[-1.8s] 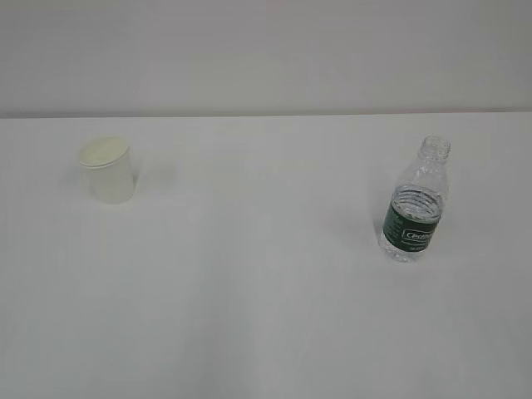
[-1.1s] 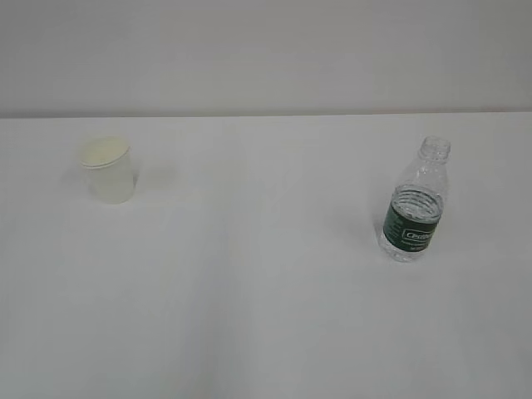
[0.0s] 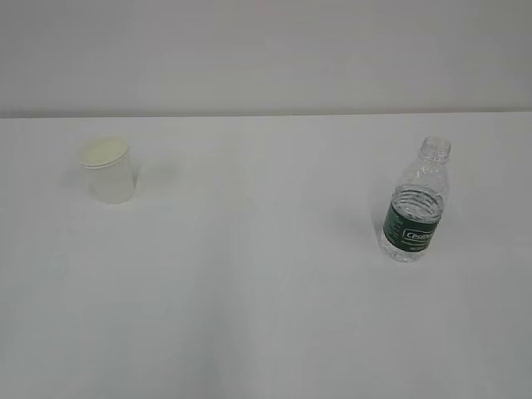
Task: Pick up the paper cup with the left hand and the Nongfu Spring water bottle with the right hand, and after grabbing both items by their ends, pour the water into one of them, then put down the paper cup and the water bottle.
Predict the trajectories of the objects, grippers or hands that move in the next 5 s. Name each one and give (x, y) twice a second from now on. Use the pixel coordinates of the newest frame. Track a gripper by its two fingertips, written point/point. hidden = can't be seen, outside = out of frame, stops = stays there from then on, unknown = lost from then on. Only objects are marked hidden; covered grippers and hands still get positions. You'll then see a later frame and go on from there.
robot's left gripper: outside outside outside outside outside outside outside outside outside outside outside/(29, 194)
robot's right gripper: outside outside outside outside outside outside outside outside outside (517, 179)/outside (516, 194)/outside

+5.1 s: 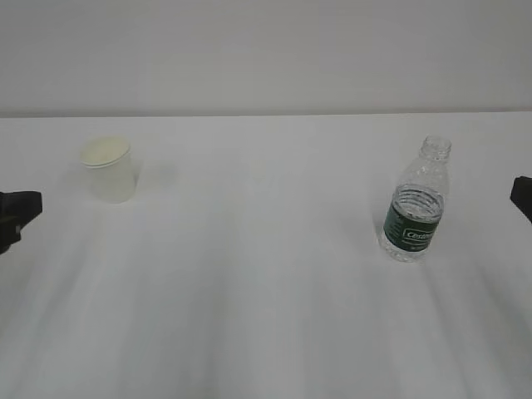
robot's left gripper: outside/(37, 201) (8, 243)/(48, 245) (24, 271)/(61, 277) (42, 269)/(77, 279) (33, 270)/(70, 278) (38, 284)/(74, 290) (44, 260)/(80, 263) (50, 241)/(96, 250) (52, 248)/(98, 259) (48, 246)/(93, 258) (58, 207)/(104, 217)
robot's right gripper: (517, 189)/outside (502, 219)/outside (473, 259)/(523, 248) (468, 278)/(516, 266) (453, 272)/(499, 264) (443, 292)/(488, 283) (434, 264)/(479, 256) (429, 253)/(478, 241) (412, 257)/(458, 244) (401, 249)/(446, 237) (398, 227)/(443, 217)

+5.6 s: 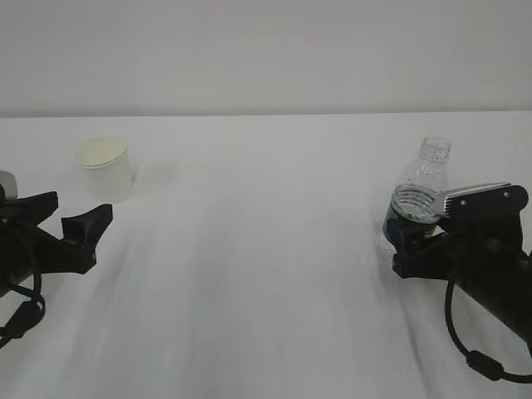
clear water bottle with green label: (416, 202) (416, 202) (416, 202) (416, 202) (416, 200) (415, 198) (415, 196) (416, 186) (417, 166) (421, 149) (420, 152)
robot's left gripper: (61, 202)/(106, 211) (62, 204)/(107, 214) (61, 204)/(106, 214) (61, 204)/(106, 213) (61, 203)/(106, 213) (60, 203)/(105, 213) (57, 203)/(103, 212) (51, 203)/(97, 211) (57, 235)/(101, 242) (72, 204)/(115, 209) (68, 207)/(109, 211)
robot's right gripper: (390, 229)/(433, 219) (383, 221)/(425, 212) (378, 227)/(418, 218) (377, 218)/(418, 210) (375, 210)/(416, 202) (379, 209)/(413, 203) (379, 209)/(413, 202) (379, 196)/(414, 189) (378, 180)/(413, 172) (381, 163)/(417, 154) (381, 167)/(417, 158)

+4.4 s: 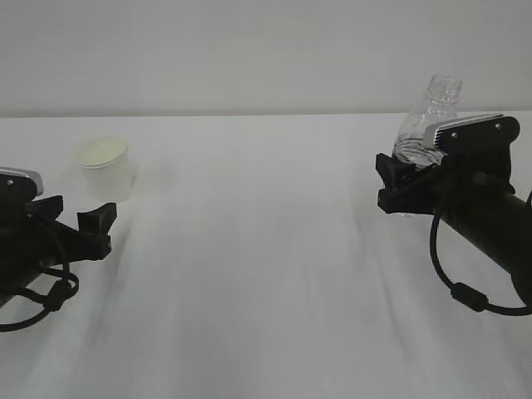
white paper cup: (107, 170) (107, 170) (107, 170) (107, 170) (106, 169) (104, 167) (104, 166) (114, 159) (141, 158) (164, 165) (204, 178)
clear water bottle with green label: (421, 149) (420, 151) (420, 152) (416, 155) (415, 155) (415, 155) (415, 155) (415, 155) (414, 160) (409, 159) (400, 168)
robot's left gripper: (68, 204)/(112, 210) (70, 209)/(111, 213) (71, 197)/(108, 201) (87, 195)/(122, 200) (93, 184)/(128, 189) (97, 168)/(130, 173) (100, 166)/(131, 170) (114, 164)/(141, 168) (148, 159)/(170, 169) (176, 167)/(192, 180) (217, 177)/(229, 193)
robot's right gripper: (381, 162)/(417, 154) (381, 167)/(417, 158) (380, 168)/(416, 158) (376, 172)/(411, 161) (375, 172)/(410, 161) (375, 172)/(410, 161) (375, 172)/(410, 161) (375, 172)/(410, 161) (375, 176)/(410, 164) (372, 177)/(406, 163) (362, 192)/(394, 175)

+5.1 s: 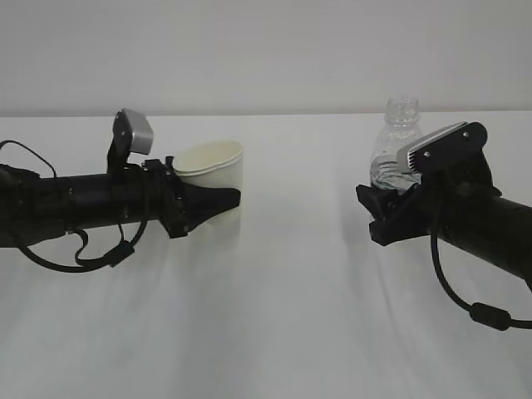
white paper cup: (211, 180) (259, 204) (274, 209) (283, 211) (297, 223) (304, 234) (305, 241) (305, 239) (304, 235) (305, 236) (305, 240)
clear water bottle with green label: (398, 170) (395, 165) (391, 156) (384, 158) (380, 158) (378, 158) (375, 160) (373, 160) (372, 158) (373, 151) (375, 143)
robot's left gripper: (227, 181)/(238, 197) (280, 208)/(291, 229) (284, 211)/(295, 234) (304, 209)/(315, 237) (309, 216)/(320, 245) (316, 230)/(324, 262) (318, 240)/(324, 274) (318, 238)/(324, 271) (318, 234)/(324, 267) (317, 233)/(324, 265) (318, 240)/(324, 273)
robot's right gripper: (361, 193)/(393, 176) (357, 195)/(387, 177) (355, 181)/(385, 161) (345, 186)/(373, 162) (345, 184)/(371, 155) (351, 183)/(374, 149) (352, 181)/(370, 143) (351, 173)/(367, 133) (352, 169)/(364, 128) (354, 159)/(364, 117) (358, 148)/(367, 107)

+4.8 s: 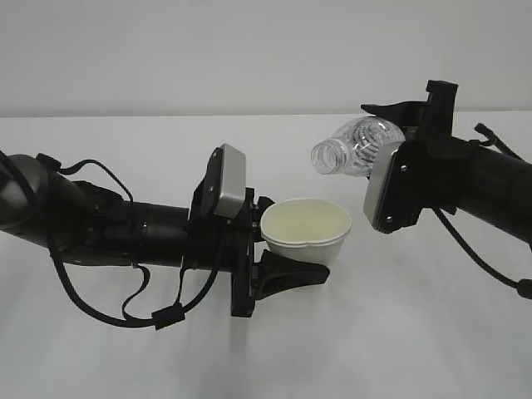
clear water bottle with green label: (375, 145) (374, 141) (374, 140) (374, 139) (375, 132) (375, 129) (374, 127) stops
robot's right gripper: (357, 153)/(367, 112) (358, 145)/(367, 103) (358, 143)/(366, 101) (361, 140)/(368, 98) (361, 130)/(369, 88) (361, 128)/(369, 86) (360, 127)/(368, 85) (360, 126)/(368, 84) stops

